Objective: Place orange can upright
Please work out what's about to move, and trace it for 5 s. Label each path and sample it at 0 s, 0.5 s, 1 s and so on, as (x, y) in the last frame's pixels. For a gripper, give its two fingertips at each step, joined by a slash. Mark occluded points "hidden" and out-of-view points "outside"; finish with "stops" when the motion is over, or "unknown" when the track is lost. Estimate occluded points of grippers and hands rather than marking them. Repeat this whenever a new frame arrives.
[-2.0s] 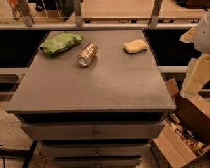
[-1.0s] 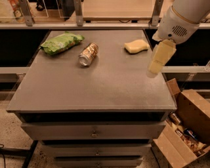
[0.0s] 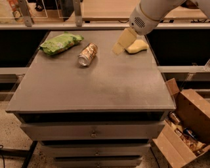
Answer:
robot gripper: (115, 55)/(133, 29) (112, 56)/(132, 30) (96, 58)/(120, 34) (76, 57)/(109, 41) (66, 56)/(102, 42) (65, 56)/(101, 42) (61, 57)/(97, 41) (63, 57)/(100, 42) (61, 57)/(98, 42) (63, 56)/(96, 41) (65, 54)/(99, 43)

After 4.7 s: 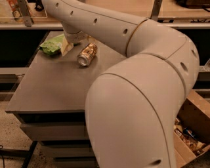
robot gripper: (63, 55)/(95, 41) (66, 53)/(100, 44) (69, 51)/(106, 46) (71, 50)/(109, 51) (69, 53)/(108, 54) (69, 53)/(107, 52) (69, 53)/(106, 51) (71, 53)/(106, 52) (75, 52)/(104, 54) (80, 53)/(100, 56) (81, 53)/(99, 56)

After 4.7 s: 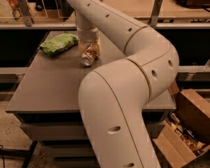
orange can: (89, 54) (90, 54) (90, 54) (91, 53) (94, 53) (94, 49) (97, 43) (103, 36) (107, 32) (111, 30) (117, 24)
robot gripper: (81, 53)/(99, 57) (82, 53)/(99, 56) (82, 53)/(99, 55) (83, 52)/(100, 54) (86, 52)/(103, 53) (85, 48)/(103, 49) (87, 41)/(105, 40) (93, 33)/(109, 30) (97, 30)/(112, 27) (102, 26)/(115, 22) (108, 19)/(118, 16)

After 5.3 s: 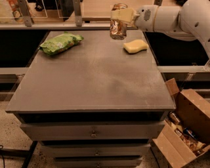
orange can: (119, 22) (121, 21) (122, 21) (125, 21) (126, 22) (125, 23) (125, 23) (127, 25) (130, 29) (133, 40) (135, 50)
robot gripper: (111, 15)/(119, 13) (113, 16)/(119, 14) (114, 17)/(120, 14) (117, 17)/(122, 15) (118, 19)/(123, 15) (117, 21)/(123, 15) (118, 24)/(124, 15) (120, 26)/(126, 17) (123, 31)/(129, 20) (125, 41)/(131, 29) (128, 52)/(134, 39)

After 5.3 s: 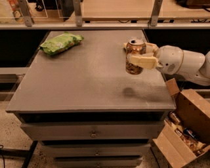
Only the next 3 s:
orange can: (136, 56) (136, 61) (137, 64) (138, 66) (139, 68) (140, 75) (139, 77)
robot gripper: (128, 58)/(135, 45) (129, 63)/(136, 50) (130, 66)/(136, 53) (131, 68)/(137, 55) (132, 70)/(138, 58) (134, 80)/(138, 57) (138, 89)/(143, 54)

